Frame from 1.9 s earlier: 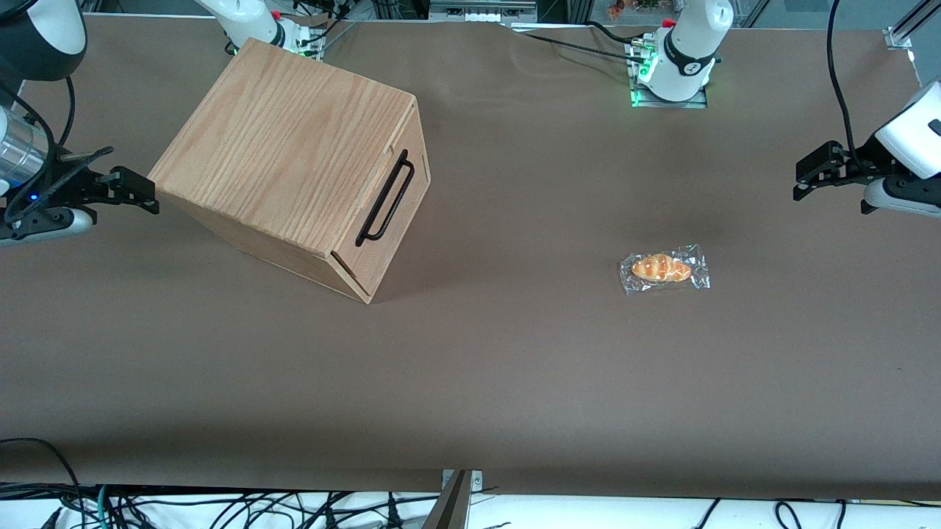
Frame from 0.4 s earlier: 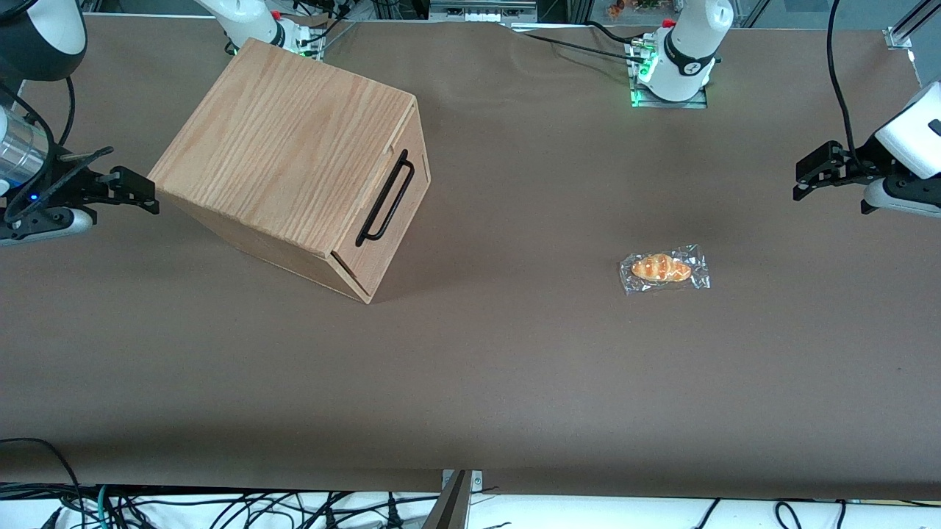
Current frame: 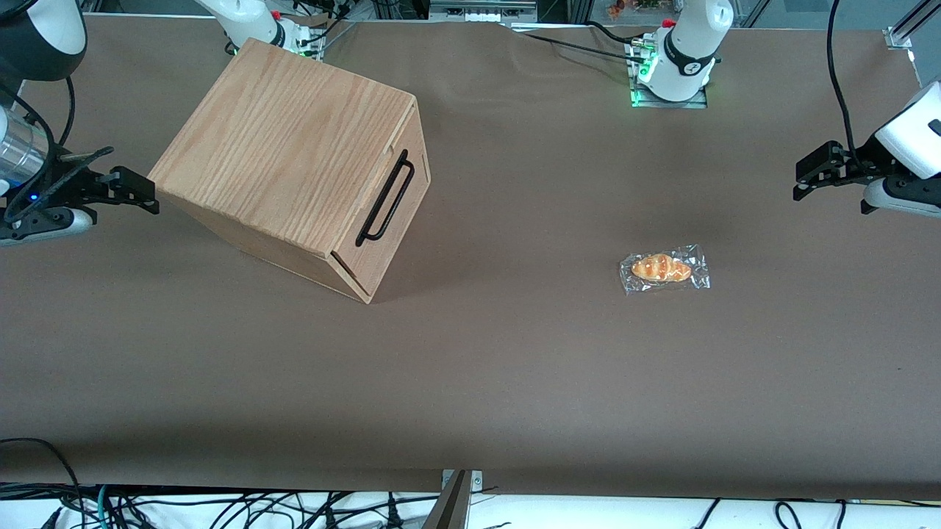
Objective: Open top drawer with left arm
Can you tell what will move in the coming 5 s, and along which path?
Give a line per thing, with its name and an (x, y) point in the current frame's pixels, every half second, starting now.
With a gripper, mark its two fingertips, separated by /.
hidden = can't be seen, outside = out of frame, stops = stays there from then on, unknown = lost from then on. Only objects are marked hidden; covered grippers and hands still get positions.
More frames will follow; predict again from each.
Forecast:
gripper: (797, 195)/(861, 206) (797, 195)/(861, 206) (797, 195)/(861, 206) (797, 196)/(860, 207) (774, 200)/(833, 213) (652, 196)/(699, 217) (538, 194)/(584, 211) (461, 198)/(506, 212) (418, 208)/(461, 222) (393, 200)/(435, 216) (384, 195)/(425, 211)

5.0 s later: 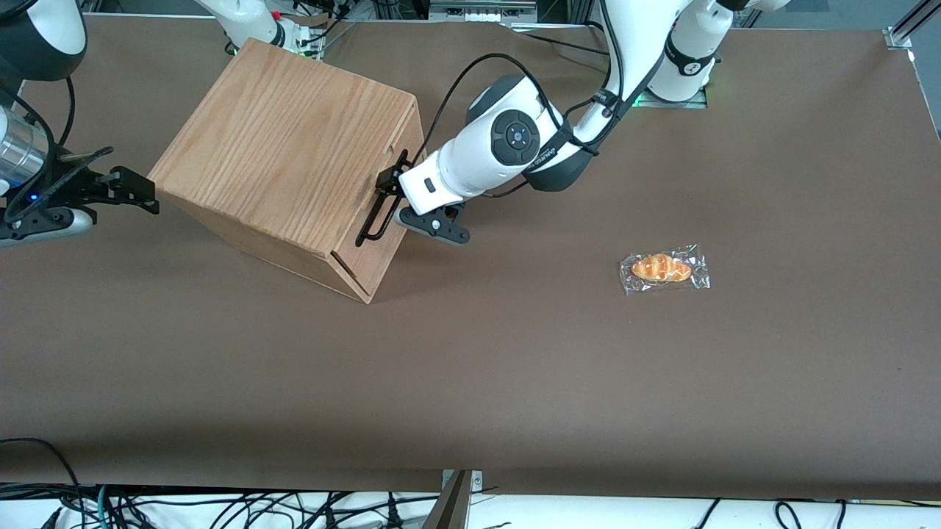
wooden top drawer with black handle: (318, 168) (318, 168) (322, 169) (339, 176) (358, 184) (377, 192) (387, 196) (396, 200) (401, 202) (409, 205) (412, 206)
gripper: (384, 195)/(425, 210) (389, 202)/(430, 217) (392, 205)/(433, 221) (402, 219)/(444, 233) (421, 240)/(463, 251) (437, 252)/(478, 262) (446, 259)/(488, 267) (452, 263)/(493, 271) (455, 265)/(497, 272) (463, 267)/(504, 272) (488, 279)/(529, 281)

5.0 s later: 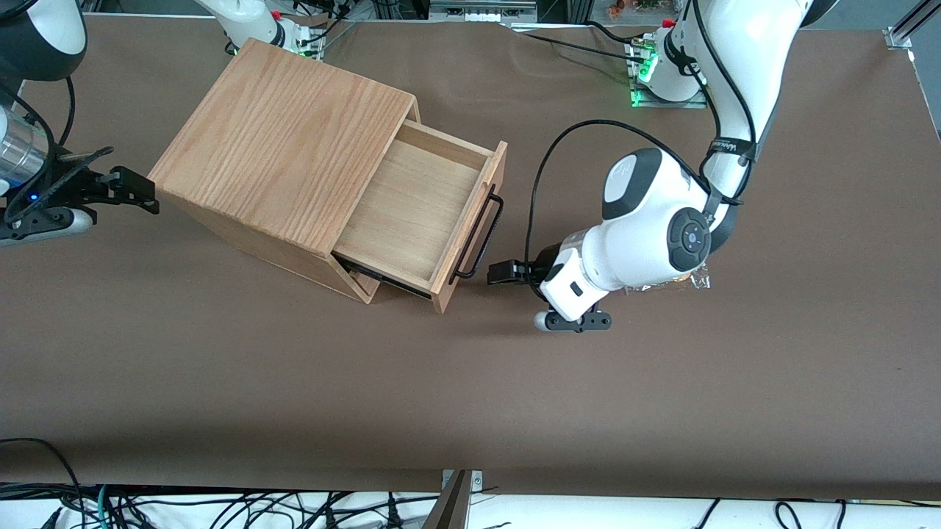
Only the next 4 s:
gripper: (489, 279)/(530, 281) (557, 291)/(597, 288) (651, 284)/(691, 283) (685, 284)/(732, 284) (781, 250)/(836, 260) (803, 180)/(865, 191) (797, 184)/(858, 195) stops

